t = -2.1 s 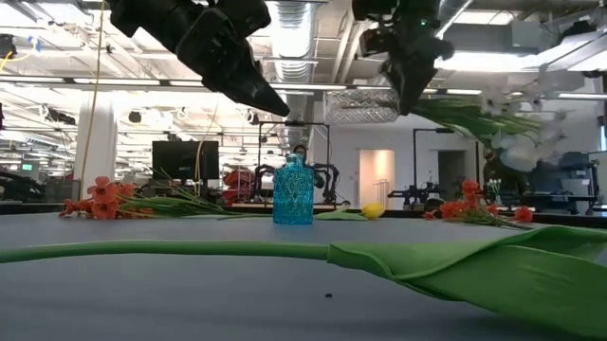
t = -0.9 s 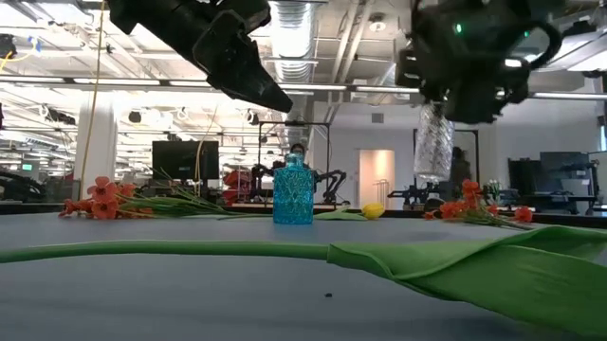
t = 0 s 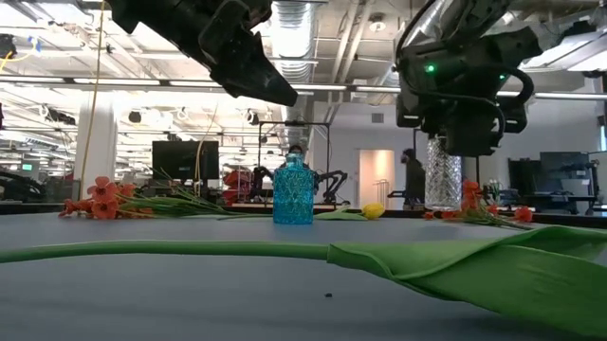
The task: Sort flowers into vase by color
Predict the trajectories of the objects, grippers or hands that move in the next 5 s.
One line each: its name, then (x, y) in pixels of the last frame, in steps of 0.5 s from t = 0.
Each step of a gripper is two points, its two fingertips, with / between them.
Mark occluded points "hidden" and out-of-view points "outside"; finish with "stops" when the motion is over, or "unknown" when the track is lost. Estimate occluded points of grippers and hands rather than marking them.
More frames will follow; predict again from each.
clear glass vase: (444, 170) (436, 182) (426, 182) (428, 182) (430, 182) (427, 182) (420, 183) (421, 183) (410, 183) (399, 183) (399, 183)
white flower bouquet: (448, 55) (438, 62) (434, 63) (441, 63) (447, 63) (442, 63) (429, 64) (433, 64) (419, 62) (413, 59) (413, 59)
robot's left gripper: (295, 103)/(296, 99) (292, 107)/(293, 103) (292, 107)/(293, 104) (288, 111)/(290, 109) stops
robot's right gripper: (449, 138)/(429, 137) (438, 154)/(418, 153) (430, 150)/(401, 142) (437, 152)/(394, 137) (444, 158)/(398, 147) (444, 160)/(397, 155) (434, 157)/(386, 153) (439, 158)/(392, 157) (437, 165)/(388, 162) (427, 194)/(369, 176) (556, 157)/(464, 165)

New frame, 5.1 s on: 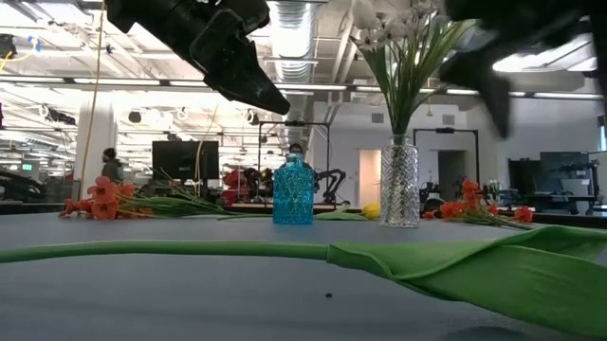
red flower bunch: (475, 209) (475, 209) (475, 209) (475, 209) (445, 152) (414, 95) (378, 16) (339, 11) (325, 10) (322, 14) (320, 16)
robot's left gripper: (287, 112)/(288, 109) (263, 118)/(262, 116) (267, 117)/(267, 115) (273, 110)/(273, 108) (273, 110)/(271, 109) (298, 84)/(301, 79) (304, 24)/(306, 16) (307, 9)/(309, 2) (314, 23)/(317, 16) (317, 14)/(317, 14) (317, 15)/(317, 15)
robot's right gripper: (601, 116)/(501, 144) outside (520, 177)/(552, 189) (484, 204)/(518, 208) (482, 228)/(499, 229) (438, 143)/(440, 144) (384, 3)/(385, 5) outside outside outside outside

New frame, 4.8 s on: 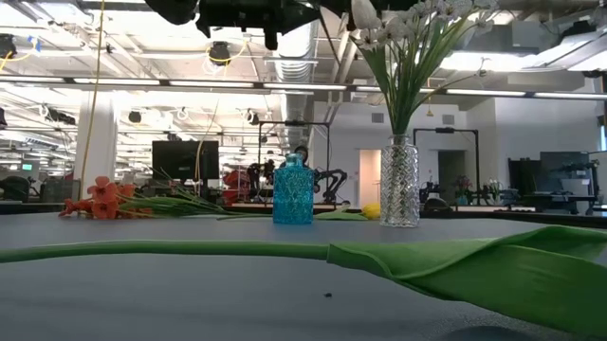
red flower bunch: (322, 17) (317, 15) (284, 16) (251, 20) (247, 27) (248, 34) (247, 41) (246, 47) (269, 55) (294, 62) (298, 63)
robot's left gripper: (318, 14)/(318, 14) (310, 12)/(310, 12) (300, 20)/(300, 20) (266, 59)/(266, 59) (267, 79)/(267, 79) (266, 85)/(266, 85) (271, 105)/(271, 105) (270, 112)/(270, 112) (267, 117)/(269, 114) (250, 103)/(253, 97) (188, 107)/(191, 107)
robot's right gripper: outside outside/(345, 13) outside/(385, 1) outside/(411, 7) outside/(408, 16) stops

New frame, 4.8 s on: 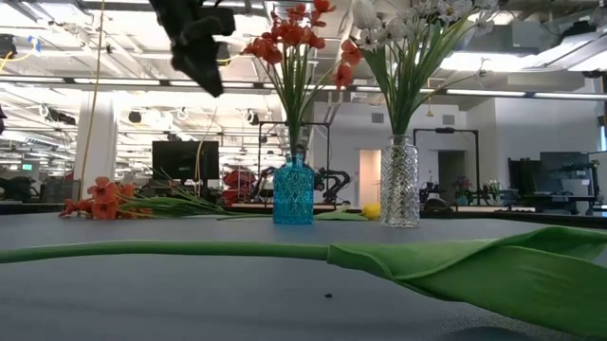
red flower bunch: (138, 203) (138, 203) (135, 202) (130, 201) (124, 199) (169, 153) (187, 96) (197, 39) (206, 5) (217, 4) (228, 4)
robot's left gripper: (218, 97)/(222, 94) (170, 131)/(172, 133) (204, 153)/(209, 153) (199, 216)/(203, 216) (193, 211)/(193, 211) (223, 123)/(223, 123) outside outside outside outside outside
robot's right gripper: outside/(409, 17) outside/(409, 19) outside/(408, 21) (399, 16)/(396, 37) outside/(406, 7) outside outside outside outside outside outside

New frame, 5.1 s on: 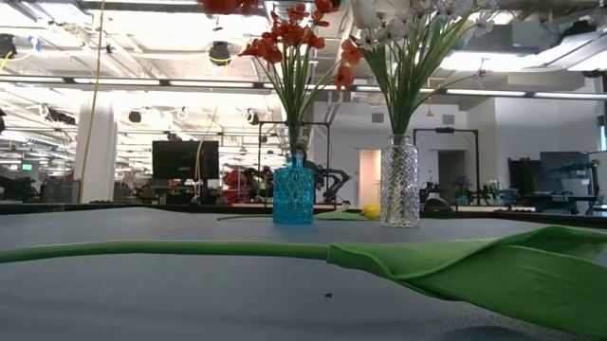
red flower bunch: (230, 4) hidden hidden hidden hidden hidden hidden (250, 19) (250, 27) (250, 40) (250, 52)
robot's left gripper: outside outside outside outside outside outside outside (267, 7)/(267, 6) (248, 62)/(248, 62) (267, 90)/(267, 89) (278, 100)/(278, 100)
robot's right gripper: outside outside outside outside outside outside outside outside (434, 53)/(439, 66) (427, 40)/(432, 54) (427, 40)/(432, 54)

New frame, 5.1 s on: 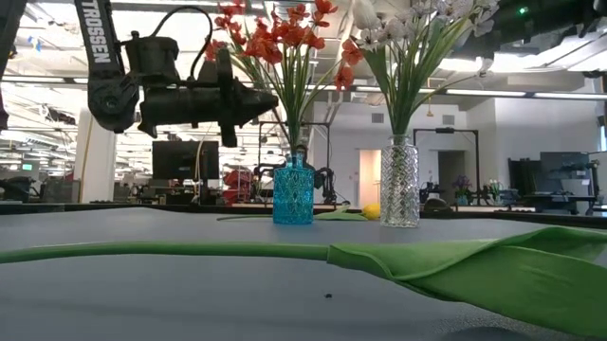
red flower bunch: (298, 63) (303, 64) (312, 65) (311, 65) (299, 63) stops
red flower bunch: (250, 55) (262, 57) (294, 61) (299, 72) (299, 74) (298, 77) (298, 81) stops
yellow tulip: (327, 215) (327, 215) (327, 215) (327, 215) (327, 215) (327, 215) (327, 215) (327, 215) (327, 215) (313, 209) (285, 154)
robot's left gripper: (278, 100)/(278, 100) (282, 113)/(282, 113) (303, 122)/(303, 122) (302, 143)/(302, 143) (297, 151)/(301, 142) (287, 144)/(288, 133) (268, 159)/(266, 147) (247, 210)/(249, 208) (235, 223)/(236, 225) (226, 218)/(226, 218) (199, 151)/(199, 151)

